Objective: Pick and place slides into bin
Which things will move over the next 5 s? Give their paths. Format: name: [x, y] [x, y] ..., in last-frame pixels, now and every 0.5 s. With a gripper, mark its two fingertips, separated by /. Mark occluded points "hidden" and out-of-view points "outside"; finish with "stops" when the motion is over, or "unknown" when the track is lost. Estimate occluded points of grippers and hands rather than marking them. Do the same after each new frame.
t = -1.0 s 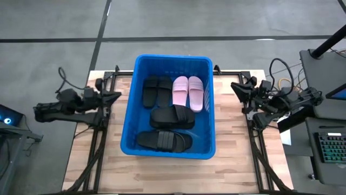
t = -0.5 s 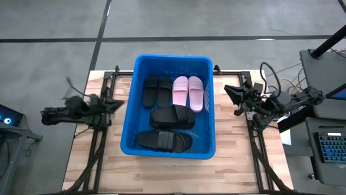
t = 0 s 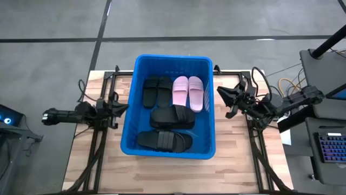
robot's right gripper: [217, 89]/[217, 87] [207, 96]/[208, 94] [202, 105]/[202, 104] [214, 87]/[214, 87] [222, 98]/[222, 98] [227, 104]/[227, 104] [220, 108]/[220, 108] stops

